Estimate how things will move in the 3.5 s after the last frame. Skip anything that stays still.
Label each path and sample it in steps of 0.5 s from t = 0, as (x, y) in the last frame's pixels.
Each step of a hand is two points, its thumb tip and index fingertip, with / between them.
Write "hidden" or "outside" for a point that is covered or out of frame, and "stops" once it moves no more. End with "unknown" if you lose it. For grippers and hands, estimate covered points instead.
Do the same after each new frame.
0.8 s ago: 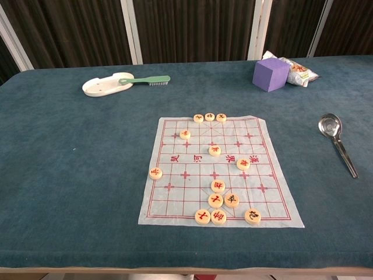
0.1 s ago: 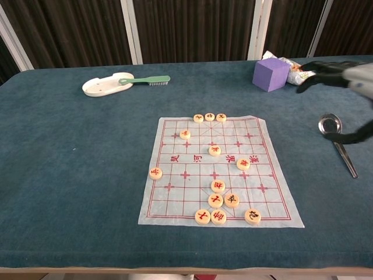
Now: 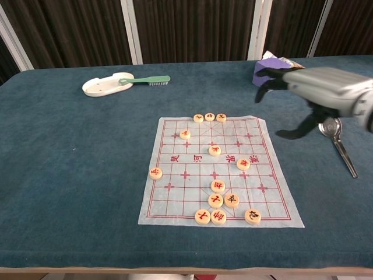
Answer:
silver and black robot hand: (276, 134)/(257, 101) (230, 150)/(221, 133) (221, 156)/(214, 142) (216, 156)/(212, 144) (216, 150)/(212, 139) (216, 149)/(209, 136) (233, 136)/(212, 100) outside

